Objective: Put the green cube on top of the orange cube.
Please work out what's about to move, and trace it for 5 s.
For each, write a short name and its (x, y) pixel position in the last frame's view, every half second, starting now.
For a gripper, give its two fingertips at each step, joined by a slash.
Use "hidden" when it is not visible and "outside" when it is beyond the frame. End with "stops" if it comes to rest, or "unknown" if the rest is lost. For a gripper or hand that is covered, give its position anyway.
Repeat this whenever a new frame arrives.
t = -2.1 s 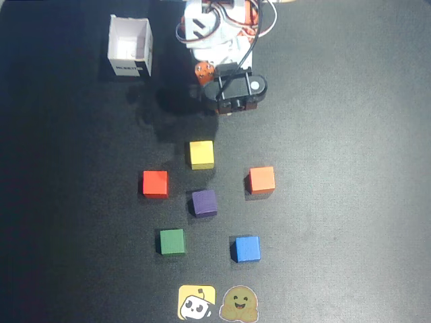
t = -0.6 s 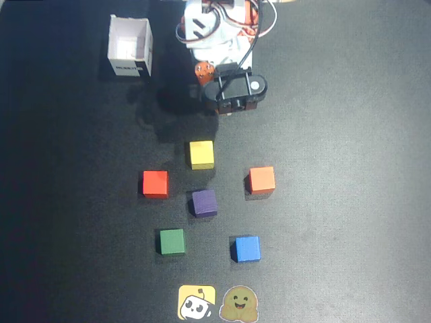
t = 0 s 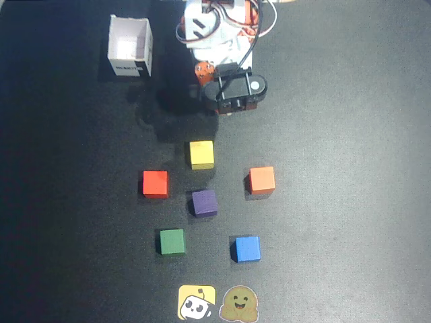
gripper: (225, 113)/(224, 113) (225, 113)/(224, 113) (225, 113)/(224, 113) (225, 113)/(224, 113) (225, 113)/(224, 113) (225, 113)/(224, 113) (225, 113)/(224, 113) (226, 122)/(210, 123) (212, 173)/(187, 171) (186, 215)/(163, 213) (187, 231)/(165, 230)

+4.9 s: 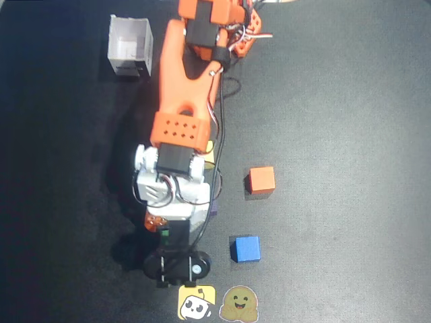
green cube: (172, 242) (172, 242) hidden hidden hidden hidden hidden (234, 184) (245, 179) (256, 173) (263, 170)
gripper: (186, 229)/(163, 228) (190, 234)/(169, 233) (189, 237)/(169, 236) (188, 241)/(170, 240) (184, 248)/(170, 247) (186, 238)/(172, 237) (193, 219)/(178, 217) (241, 193)/(226, 192) (274, 173)/(259, 175) stops

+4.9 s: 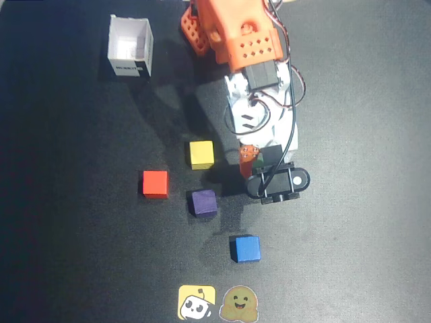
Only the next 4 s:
gripper: (274, 175)/(260, 176) (275, 175)/(260, 177) (275, 177)/(255, 179) (276, 180)/(254, 182) (268, 183)/(249, 183) (220, 148)/(220, 148) (221, 126)/(221, 126) (222, 113)/(222, 113) (222, 113)/(222, 113)

